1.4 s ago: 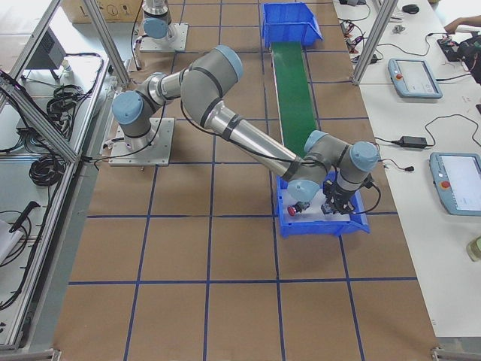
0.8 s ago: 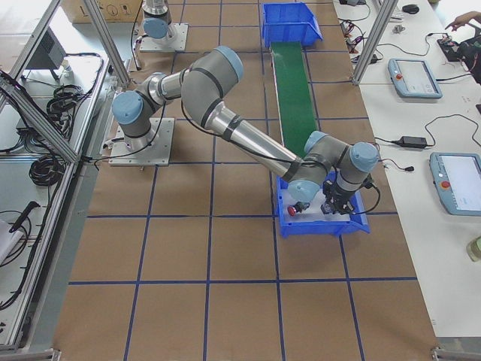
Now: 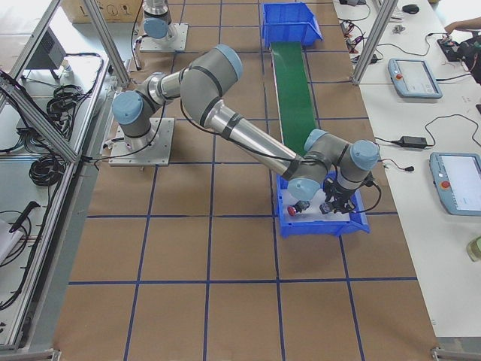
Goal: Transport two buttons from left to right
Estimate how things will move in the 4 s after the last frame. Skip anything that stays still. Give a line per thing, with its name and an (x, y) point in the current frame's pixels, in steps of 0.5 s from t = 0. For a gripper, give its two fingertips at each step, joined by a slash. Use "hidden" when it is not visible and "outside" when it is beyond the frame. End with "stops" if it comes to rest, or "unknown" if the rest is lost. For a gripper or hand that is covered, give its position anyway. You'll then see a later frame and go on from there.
robot's right gripper: (328, 201)/(336, 212) (331, 197)/(340, 208) (339, 175)/(349, 185) (342, 117)/(352, 125) (327, 67)/(337, 77) (288, 47)/(295, 62) (258, 49)/(261, 63) stops

